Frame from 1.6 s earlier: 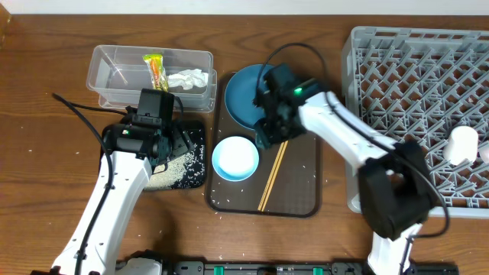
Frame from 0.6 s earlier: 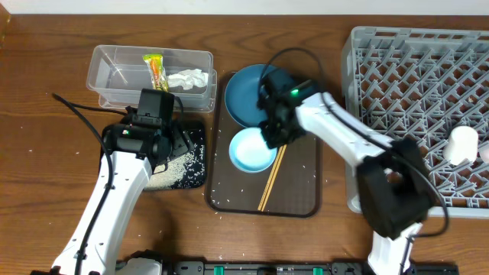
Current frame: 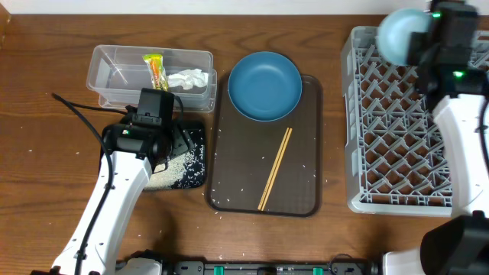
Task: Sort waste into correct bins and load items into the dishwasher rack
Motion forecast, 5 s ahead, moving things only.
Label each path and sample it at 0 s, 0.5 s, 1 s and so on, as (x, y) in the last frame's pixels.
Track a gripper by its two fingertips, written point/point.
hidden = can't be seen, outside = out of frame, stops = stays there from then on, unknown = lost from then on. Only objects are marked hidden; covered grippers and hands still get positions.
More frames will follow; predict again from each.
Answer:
small light blue bowl: (403, 37) hidden hidden hidden (485, 81) stops
dark blue plate: (264, 86) (264, 86) (264, 86) (264, 86) (264, 86) (264, 86) (272, 76) (360, 40) (465, 24) (475, 46) (461, 55)
robot's right gripper: (449, 34)/(449, 34) outside outside outside (416, 28)/(440, 25) (297, 66)/(310, 64) (295, 76)/(295, 76) outside outside outside (472, 62)/(477, 62)

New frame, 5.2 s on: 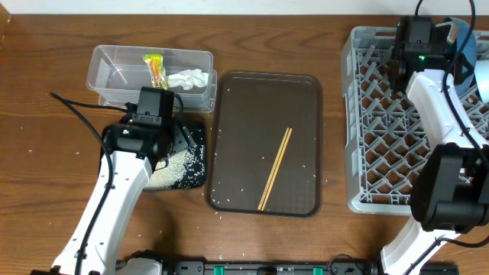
dark blue plate: (455, 57) (436, 65) (417, 72) (402, 77) stops
wooden chopstick: (277, 170) (277, 170) (277, 170) (277, 170) (277, 170) (277, 170) (280, 170) (293, 170) (303, 158) (346, 131) (365, 131)
robot's right gripper: (451, 71)/(472, 70) (418, 49)/(463, 51) (348, 79)/(377, 77) (326, 86)/(354, 82) (284, 134)/(306, 128) (278, 164)/(297, 161) (280, 163)/(298, 162) (295, 163)/(299, 163) (303, 151)/(303, 151) (346, 110)/(346, 110) (371, 121)/(372, 121)

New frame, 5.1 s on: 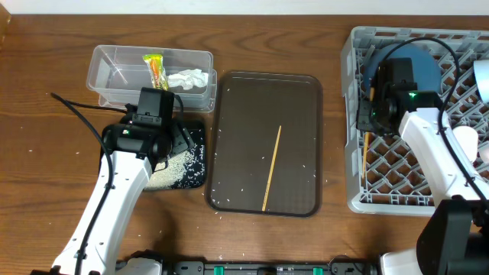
wooden chopstick: (272, 168) (272, 168) (272, 168) (275, 165) (298, 153) (347, 132) (375, 123) (371, 131) (367, 138) stops
robot's left gripper: (153, 151)/(183, 137) (153, 151)/(183, 137) (153, 151)/(183, 137) (153, 151)/(183, 137) (153, 151)/(183, 137) (153, 151)/(183, 137) (153, 151)/(183, 137) (164, 138)/(199, 129) (161, 159)/(198, 154) (157, 159)/(197, 158) (157, 159)/(196, 158)
robot's right gripper: (366, 121)/(376, 122) (335, 103)/(352, 104) (269, 147)/(286, 142) (271, 165)/(276, 164) (296, 141)/(296, 141) (365, 104)/(365, 104) (368, 114)/(381, 115) (365, 92)/(402, 99) (377, 101)/(414, 110) (382, 135)/(424, 143) (371, 170)/(411, 179)

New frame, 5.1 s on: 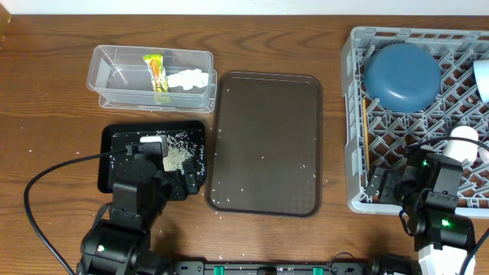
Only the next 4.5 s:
robot's left gripper: (157, 159)/(196, 158) (157, 159)/(196, 158) (157, 159)/(196, 159) (157, 159)/(196, 159) (157, 159)/(197, 159) (157, 159)/(197, 159) (153, 159)/(193, 159) (136, 155)/(174, 151) (132, 157)/(171, 154) (132, 157)/(171, 154)
robot's right gripper: (371, 171)/(410, 180) (371, 172)/(411, 180) (360, 170)/(403, 168) (358, 155)/(401, 152) stops

